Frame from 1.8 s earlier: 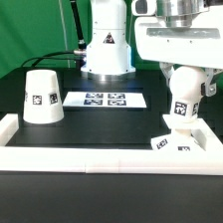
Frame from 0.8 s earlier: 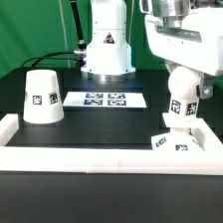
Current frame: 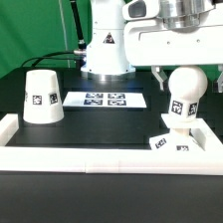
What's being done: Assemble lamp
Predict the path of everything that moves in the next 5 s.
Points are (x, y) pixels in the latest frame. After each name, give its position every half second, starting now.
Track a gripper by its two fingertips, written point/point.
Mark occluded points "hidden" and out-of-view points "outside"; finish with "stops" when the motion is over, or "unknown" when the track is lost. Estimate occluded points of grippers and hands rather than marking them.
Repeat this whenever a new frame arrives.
gripper: (171, 90)/(214, 91) (165, 94)/(210, 89) (168, 98)/(205, 89) (172, 98)/(202, 90) (171, 97)/(204, 91) (170, 94)/(207, 94) (172, 93)/(206, 96) (177, 90)/(196, 96) (182, 89)/(196, 97) (178, 89)/(209, 94) (172, 91)/(212, 92)

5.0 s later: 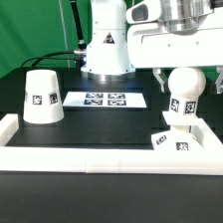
gripper: (172, 91)/(212, 92) (168, 94)/(211, 90) (169, 95)/(207, 88) (170, 95)/(202, 86) (173, 94)/(200, 87) (166, 92)/(202, 89) (165, 91)/(201, 91) (170, 89)/(199, 92) (182, 87)/(197, 94) (180, 86)/(200, 94) (171, 88)/(208, 90)

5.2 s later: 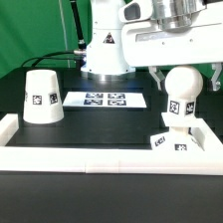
white lamp bulb: (183, 92) (183, 92) (183, 92) (182, 92) (181, 92) (180, 92) (179, 92) (178, 92) (177, 92) stops
white lamp base: (179, 138) (179, 138) (179, 138) (179, 138) (179, 138) (179, 139) (178, 139) (175, 139) (172, 138) stops
gripper: (169, 89)/(209, 89) (162, 91)/(206, 86) (169, 93)/(206, 85) (170, 94)/(199, 84) (173, 93)/(194, 85) (169, 92)/(198, 86) (161, 91)/(197, 88) (160, 90)/(197, 89) (166, 89)/(192, 92) (166, 85)/(197, 89) (153, 64)/(193, 62)

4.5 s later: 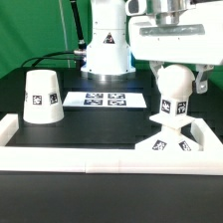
gripper: (166, 85)/(197, 89) (153, 64)/(193, 62) (146, 59)/(185, 57) (127, 59)/(164, 57) (109, 63)/(144, 62) (95, 65)/(127, 65) (79, 65)/(110, 65) (57, 66)/(86, 67) (35, 67)/(63, 68) (41, 74)/(69, 76) (40, 80)/(69, 83)

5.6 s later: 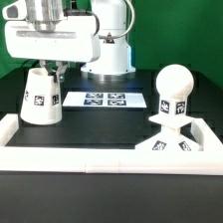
white lamp shade: (42, 98) (48, 92) (55, 86) (76, 73) (96, 63) (114, 52) (125, 42) (146, 32) (164, 43) (175, 50) (173, 60)
gripper: (52, 81)/(57, 82) (53, 81)/(55, 81) (65, 69)/(67, 69) (83, 55)/(85, 55) (95, 48)/(97, 48) (125, 33)/(127, 32) (129, 28)/(131, 27) (166, 3)/(168, 3) (197, 9)/(200, 9) (194, 23)/(196, 23) (192, 35)/(194, 35)

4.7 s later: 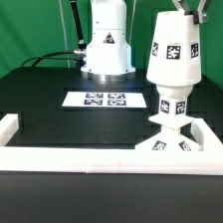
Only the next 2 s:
white lamp shade: (175, 50) (172, 67) (171, 95) stops
gripper: (193, 24)/(196, 23) (191, 41)/(194, 41) (184, 42)/(200, 41) (172, 43)/(214, 40) (174, 41)/(214, 40)

